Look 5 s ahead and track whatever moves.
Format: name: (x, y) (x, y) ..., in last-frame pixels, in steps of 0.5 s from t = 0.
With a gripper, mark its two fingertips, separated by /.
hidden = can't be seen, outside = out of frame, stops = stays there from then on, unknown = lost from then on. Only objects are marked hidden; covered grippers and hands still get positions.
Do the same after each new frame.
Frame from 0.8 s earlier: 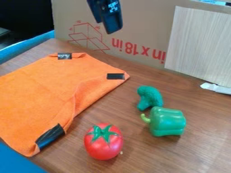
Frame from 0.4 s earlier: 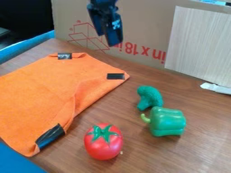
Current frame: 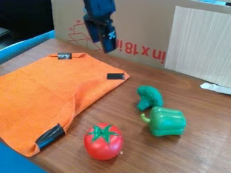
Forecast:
orange cloth with black tape: (49, 93) (49, 93) (49, 93) (49, 93) (49, 93) (49, 93) (49, 93) (50, 90) (54, 83) (57, 76) (58, 74)
black robot gripper: (96, 42)/(110, 52) (76, 44)/(90, 54) (64, 52)/(77, 63) (51, 61)/(65, 72) (50, 60)/(65, 70) (52, 57)/(69, 66) (53, 55)/(71, 63) (55, 53)/(73, 59) (55, 47)/(73, 53) (56, 42)/(75, 46) (57, 40)/(77, 44)

